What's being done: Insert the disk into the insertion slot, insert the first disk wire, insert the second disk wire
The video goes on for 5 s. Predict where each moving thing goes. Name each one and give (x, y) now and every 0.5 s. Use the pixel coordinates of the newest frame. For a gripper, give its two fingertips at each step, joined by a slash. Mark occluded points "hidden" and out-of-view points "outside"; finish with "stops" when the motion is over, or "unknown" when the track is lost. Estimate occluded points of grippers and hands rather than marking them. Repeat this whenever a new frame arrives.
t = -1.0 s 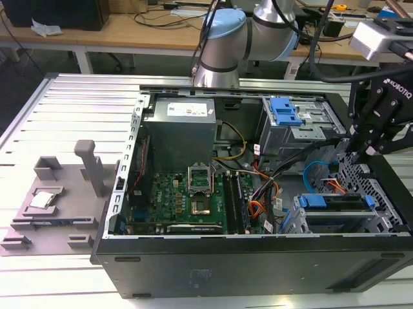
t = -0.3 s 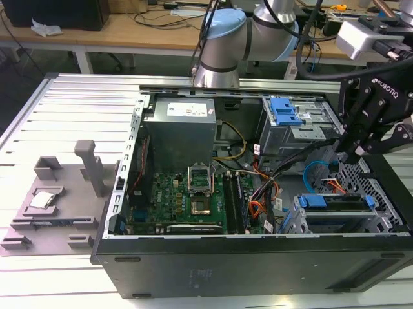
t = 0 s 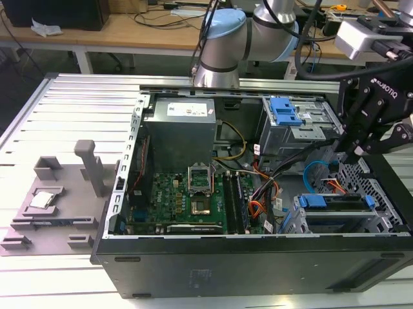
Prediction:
blue SATA cable: (314, 171) (314, 171) (314, 171) (314, 171) (314, 171) (314, 171) (314, 171) (315, 173) (315, 176) (316, 179) (317, 179)
gripper: (345, 145)/(353, 154) (344, 145)/(352, 154) (339, 148)/(346, 157) (335, 151)/(342, 160) (334, 154)/(342, 163) (335, 155)/(342, 164) (338, 159)/(340, 162) (340, 164)/(343, 167) (345, 174)/(348, 177) (342, 178)/(345, 181) (343, 182)/(345, 185)

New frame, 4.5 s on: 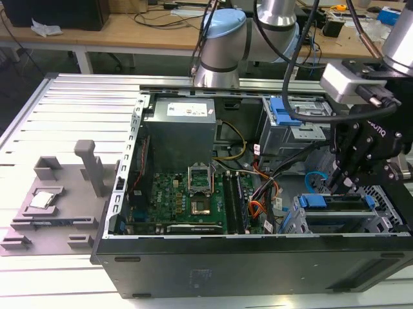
gripper: (342, 178)/(345, 181) (343, 182)/(345, 185) (345, 182)/(348, 185) (345, 183)/(347, 186) (344, 185)/(347, 188) stops

